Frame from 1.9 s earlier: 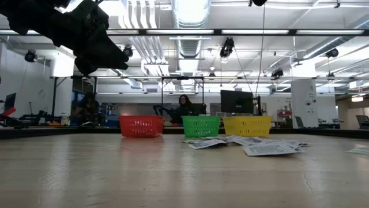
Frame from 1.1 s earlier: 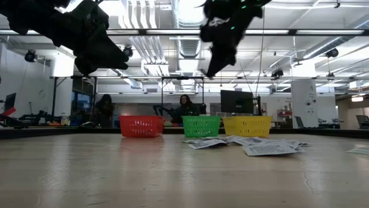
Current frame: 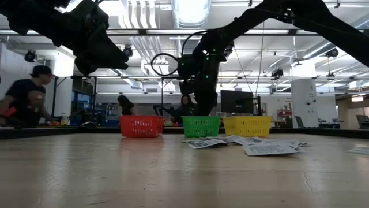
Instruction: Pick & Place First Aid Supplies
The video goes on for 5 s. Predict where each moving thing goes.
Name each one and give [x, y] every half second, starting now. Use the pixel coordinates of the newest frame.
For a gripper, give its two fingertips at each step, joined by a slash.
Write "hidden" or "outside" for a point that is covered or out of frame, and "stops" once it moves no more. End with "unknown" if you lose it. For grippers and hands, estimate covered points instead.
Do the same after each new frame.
robot's right gripper: [202, 122]/[202, 122] [200, 120]/[200, 120] [199, 118]/[200, 119] [220, 65]/[220, 67] [274, 35]/[274, 37] [290, 39]/[290, 39] [298, 74]/[298, 74] [306, 110]/[301, 115] [297, 135]/[291, 139] [291, 138]/[286, 141] [289, 144]/[285, 145]

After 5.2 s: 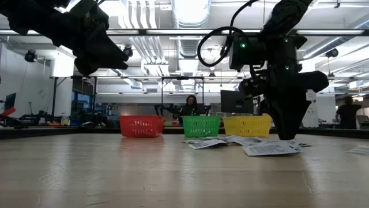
white and blue wipe packet: [291, 142] [291, 142] [291, 141] [292, 140] [293, 138] [275, 90] [287, 124] [299, 138] [294, 126] [279, 111] [269, 116]
white and blue wipe packet: [293, 144] [293, 144] [292, 144] [293, 143] [293, 142] [273, 102] [289, 133] [303, 142] [296, 136] [276, 129] [265, 132]
white printed packet: [283, 146] [283, 146] [283, 146] [283, 146] [283, 146] [283, 146] [283, 146] [283, 146] [279, 145] [264, 145] [255, 145]
robot's right gripper: [289, 145]/[285, 145] [292, 143]/[289, 143] [294, 144]/[291, 143] [296, 146]/[295, 146] [293, 135]/[293, 135] [276, 92]/[276, 92] [289, 123]/[289, 123] [302, 141]/[302, 141] [296, 131]/[296, 131] [279, 114]/[279, 114] [264, 125]/[264, 125]

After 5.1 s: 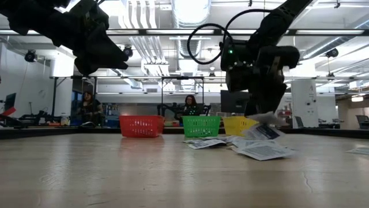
white and blue wipe packet: [268, 118] [283, 117] [293, 142] [293, 142] [297, 142] [300, 141] [301, 133] [309, 138] [318, 147] [312, 146] [315, 146]
white and blue wipe packet: [263, 133] [282, 133] [300, 146] stops
robot's right gripper: [265, 121]/[265, 121] [281, 120]/[281, 120] [293, 123]/[291, 129] [298, 129]/[294, 135] [296, 138]/[290, 141] [303, 136]/[296, 141] [301, 144]/[294, 145] [295, 145]/[290, 144] [314, 129]/[307, 134] [315, 140]/[308, 141] [317, 145]/[310, 144]

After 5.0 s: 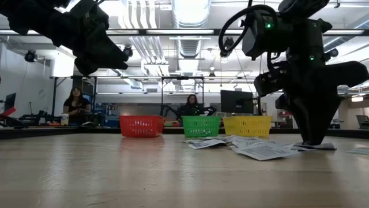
white and blue wipe packet: [315, 146] [318, 145] [322, 144] [326, 127] [326, 101] hidden [197, 52] [199, 85] [198, 111] hidden hidden
robot's right gripper: [317, 145]/[310, 144] [324, 144]/[319, 143] [328, 148]/[328, 148] [329, 125]/[329, 125] [311, 75]/[311, 75] outside [197, 42]/[197, 42] [202, 84]/[202, 84] [201, 112]/[201, 112] [200, 116]/[200, 116] [203, 116]/[204, 116]

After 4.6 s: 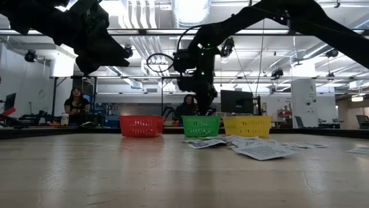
robot's right gripper: [203, 117]/[203, 117] [204, 112]/[205, 112] [209, 72]/[209, 72] [237, 61]/[237, 61] [266, 52]/[266, 52] [287, 64]/[287, 64] [303, 94]/[303, 94] [307, 114]/[307, 115] [308, 117]/[306, 118] [308, 118]/[300, 122] [307, 120]/[296, 125]

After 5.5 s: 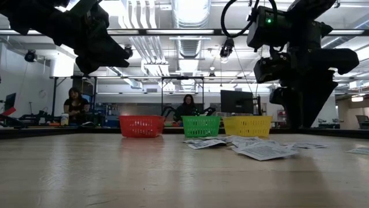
white and blue wipe packet: [307, 146] [307, 146] [305, 145] [302, 144] [282, 112] [246, 57] hidden [197, 24] [195, 81] [197, 106] [196, 114]
robot's right gripper: [306, 127]/[295, 131] [312, 151]/[300, 152] [304, 152]/[299, 151] [303, 151]/[302, 151] [284, 118]/[284, 118] [224, 27]/[224, 27] outside [197, 44]/[197, 44] [197, 82]/[197, 82] [201, 107]/[201, 107] [199, 111]/[199, 111]

